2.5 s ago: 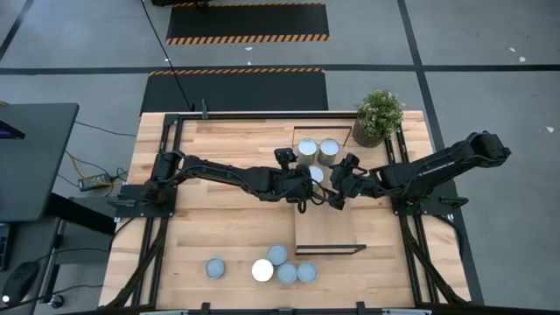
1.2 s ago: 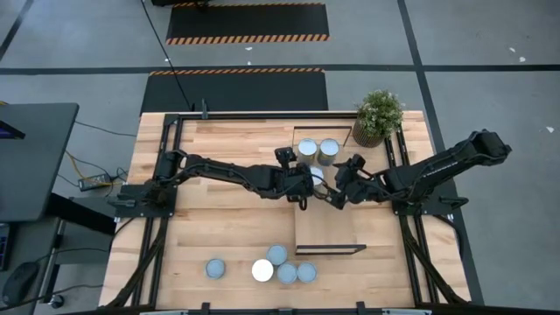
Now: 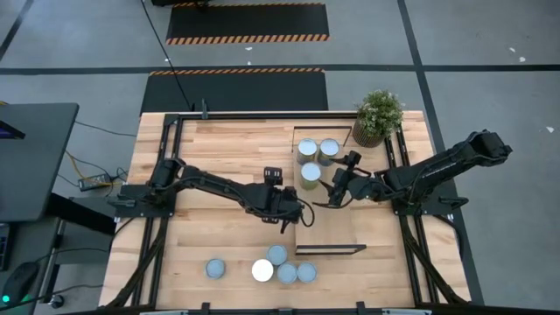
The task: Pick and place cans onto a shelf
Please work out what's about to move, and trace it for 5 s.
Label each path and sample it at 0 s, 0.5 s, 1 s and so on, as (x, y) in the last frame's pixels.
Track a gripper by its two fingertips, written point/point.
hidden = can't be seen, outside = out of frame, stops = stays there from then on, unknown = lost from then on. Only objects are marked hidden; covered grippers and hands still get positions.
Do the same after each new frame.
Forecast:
robot's left gripper: (277, 181)/(277, 195) (276, 181)/(275, 195) (271, 178)/(270, 192) (263, 185)/(263, 198) (263, 185)/(262, 199) (263, 185)/(262, 199) (264, 186)/(263, 200) (246, 230)/(247, 246) (241, 255)/(244, 278) (256, 258)/(259, 284) (246, 257)/(248, 285)
robot's right gripper: (319, 180)/(328, 160) (316, 188)/(323, 166) (308, 187)/(313, 167) (306, 179)/(311, 159) (319, 184)/(324, 163) (324, 174)/(330, 154) (319, 173)/(326, 153) (323, 182)/(329, 161) stops

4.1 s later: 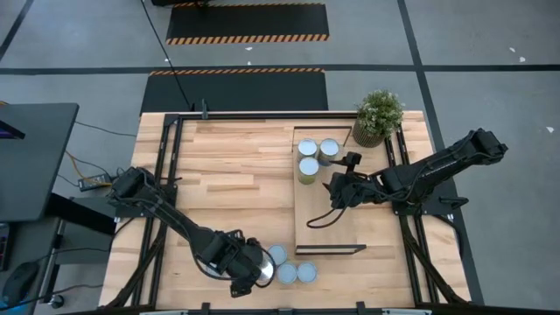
green can with shiny lid: (263, 270) (263, 270) (263, 270) (263, 271) (266, 275) (266, 274) (265, 271) (263, 266) hidden hidden (292, 171)
robot's left gripper: (245, 256)/(248, 282) (257, 257)/(259, 284) (234, 254)/(237, 282) (244, 262)/(246, 288) (260, 263)/(261, 289) (268, 260)/(268, 287) (269, 260)/(269, 283) (260, 260)/(260, 282) (256, 223)/(260, 246) (271, 177)/(280, 196) (287, 164)/(298, 181)
robot's right gripper: (323, 183)/(330, 162) (323, 184)/(330, 163) (323, 184)/(330, 163) (323, 184)/(329, 163) (323, 184)/(329, 163) (323, 184)/(329, 162) (323, 184)/(329, 162) (322, 184)/(329, 163) (320, 183)/(326, 161) (315, 182)/(319, 158) (319, 188)/(322, 165)

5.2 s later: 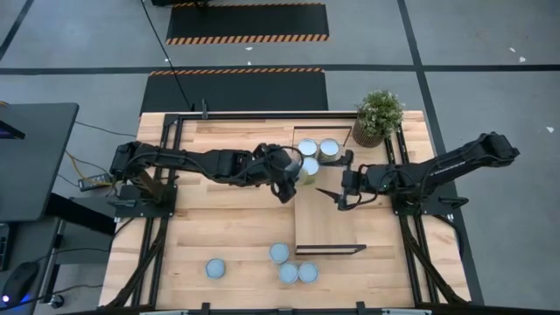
green can with shiny lid: (292, 171) (293, 171) (293, 171) (295, 172) (305, 172) (326, 175) (337, 177) stops
robot's left gripper: (287, 162)/(298, 179) (289, 160)/(300, 177) (290, 160)/(301, 177) (291, 161)/(301, 182) (292, 158)/(300, 183) (283, 178)/(288, 203) (290, 186)/(293, 210) (284, 166)/(288, 191) (276, 160)/(280, 183) stops
robot's right gripper: (316, 188)/(320, 164) (298, 181)/(303, 158) (290, 180)/(294, 159) (292, 181)/(295, 162) (302, 181)/(305, 161) (322, 187)/(325, 167) (328, 187)/(332, 168) (330, 180)/(336, 163) stops

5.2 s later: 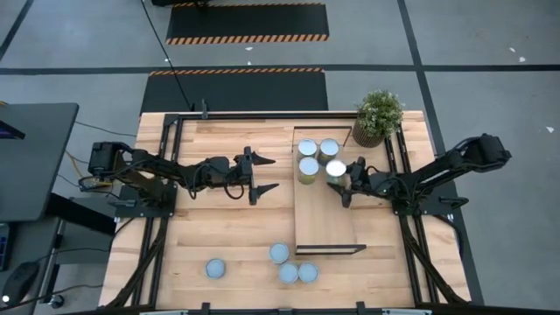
robot's left gripper: (276, 162)/(279, 184) (276, 162)/(279, 184) (275, 163)/(279, 185) (275, 163)/(278, 185) (275, 163)/(278, 185) (275, 163)/(278, 185) (275, 166)/(278, 188) (275, 166)/(278, 188) (275, 166)/(278, 188) (277, 169)/(279, 190) (287, 161)/(292, 181)
robot's right gripper: (327, 182)/(334, 167) (327, 183)/(335, 166) (322, 186)/(331, 169) (323, 190)/(331, 171) (329, 187)/(338, 168) (340, 177)/(353, 159) (342, 183)/(353, 164) (342, 168)/(354, 148) (339, 168)/(350, 148) (339, 174)/(350, 153) (333, 183)/(342, 162)

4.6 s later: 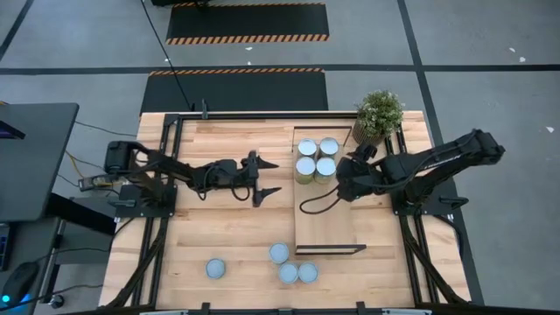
robot's left gripper: (279, 167)/(282, 188) (288, 160)/(294, 179) (293, 167)/(297, 187) (295, 173)/(296, 193) stops
robot's right gripper: (336, 177)/(347, 155) (331, 184)/(341, 162) (329, 184)/(337, 163) (325, 185)/(334, 163) (323, 180)/(332, 158) (333, 177)/(342, 156) (325, 182)/(333, 161) (327, 175)/(336, 154) (339, 173)/(349, 153) (325, 180)/(334, 159) (323, 173)/(331, 152)

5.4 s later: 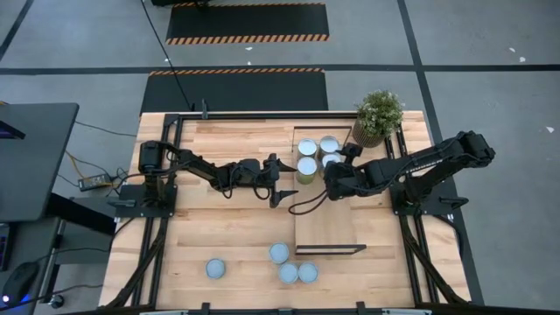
yellow-green can: (306, 171) (306, 171) (309, 171) (314, 171) (318, 171) (318, 171) (317, 171) (317, 171) (316, 171) stops
robot's left gripper: (296, 171)/(298, 191) (296, 172)/(298, 193) (297, 175)/(298, 196) (302, 172)/(304, 193) (304, 175)/(306, 195) (299, 171)/(303, 192) (298, 172)/(301, 192) (299, 171)/(302, 192) (299, 171)/(303, 191) (299, 170)/(303, 190) (297, 163)/(304, 182)
robot's right gripper: (328, 172)/(336, 151) (329, 183)/(337, 162) (328, 186)/(336, 165) (328, 186)/(336, 165) (330, 186)/(338, 164) (348, 179)/(360, 159) (355, 164)/(369, 147) (349, 161)/(362, 144) (345, 163)/(357, 146) (341, 165)/(353, 148) (341, 167)/(353, 150)

